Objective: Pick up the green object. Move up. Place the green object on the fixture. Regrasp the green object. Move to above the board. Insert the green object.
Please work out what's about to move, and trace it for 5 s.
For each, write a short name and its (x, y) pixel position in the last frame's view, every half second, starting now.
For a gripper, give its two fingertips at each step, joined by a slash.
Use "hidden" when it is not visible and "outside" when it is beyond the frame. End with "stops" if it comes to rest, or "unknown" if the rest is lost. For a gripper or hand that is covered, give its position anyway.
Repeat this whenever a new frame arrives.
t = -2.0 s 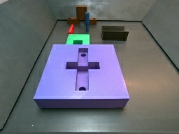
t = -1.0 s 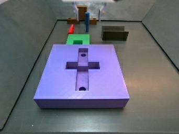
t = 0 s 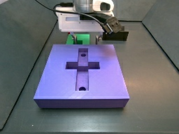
green U-shaped block: (78, 41) (77, 41) (77, 42) (77, 42) (76, 42) (76, 41) (76, 35) (78, 31) (90, 22) (100, 13) (108, 10)
gripper: (96, 45)/(77, 45) (95, 48)/(77, 48) (94, 48)/(76, 48) (89, 48)/(81, 48) (88, 48)/(80, 48) (88, 49)/(80, 49) (89, 43)/(80, 43) (90, 37)/(81, 37) (104, 26)/(94, 27) (116, 13)/(105, 13) (124, 9)/(113, 9)

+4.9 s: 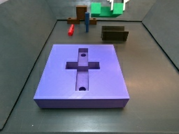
green U-shaped block: (107, 10) (115, 7) (115, 11) (116, 16) (116, 21) (116, 26) (117, 29) stops
gripper: (123, 10)/(112, 10) (130, 6)/(119, 6) (131, 10)/(121, 10) (130, 14)/(121, 14) (130, 19)/(122, 19) (129, 25)/(121, 25) (130, 27)/(122, 27) (140, 22)/(121, 23) (142, 19)/(124, 19) (144, 17)/(126, 17) (142, 14)/(124, 14)

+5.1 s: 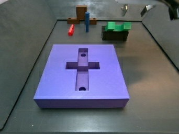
green U-shaped block: (117, 29) (117, 29) (117, 29) (116, 28) (117, 28) (116, 29) (121, 15) hidden hidden hidden hidden
gripper: (142, 15)/(123, 14) (137, 24)/(120, 23) (133, 28)/(116, 26) (129, 27)/(121, 26) (129, 27)/(121, 26) (128, 27)/(121, 26) (133, 14)/(125, 13) outside outside outside outside

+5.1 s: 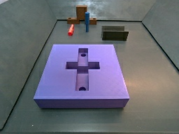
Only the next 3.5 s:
green U-shaped block: hidden (71, 1) (76, 15) (80, 31) (83, 47) (84, 52) (83, 53) (81, 55)
gripper: outside outside (101, 2)/(84, 3) (106, 31)/(92, 33) (104, 41)/(90, 41) (104, 44)/(90, 45) (103, 45)/(89, 46) (100, 48)/(87, 48)

